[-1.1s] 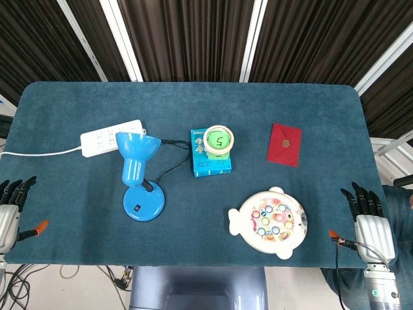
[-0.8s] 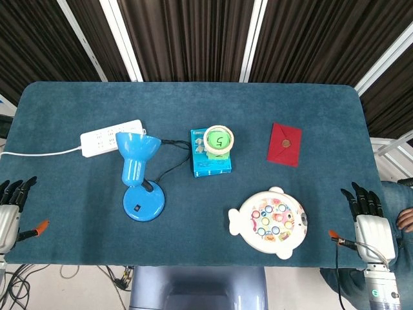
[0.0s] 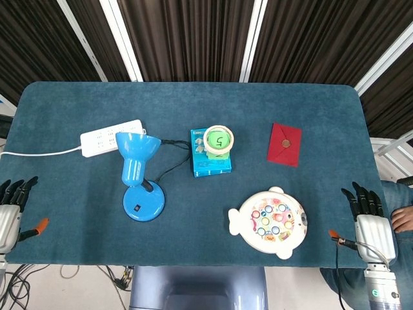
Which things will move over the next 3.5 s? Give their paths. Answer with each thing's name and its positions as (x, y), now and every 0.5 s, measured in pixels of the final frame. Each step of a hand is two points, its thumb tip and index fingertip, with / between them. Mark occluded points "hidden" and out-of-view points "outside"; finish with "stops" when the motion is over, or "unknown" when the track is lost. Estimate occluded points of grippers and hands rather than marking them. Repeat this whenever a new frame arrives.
left robot hand: (48, 219)/(37, 177) (73, 220)/(79, 190) (105, 228)/(117, 202) (121, 231)/(137, 207) (123, 231)/(139, 207) (124, 231)/(139, 207) (116, 223)/(127, 195) (77, 220)/(77, 184)
right robot hand: (329, 231)/(342, 189) (332, 230)/(345, 188) (335, 229)/(349, 187) (336, 229)/(350, 187) stops

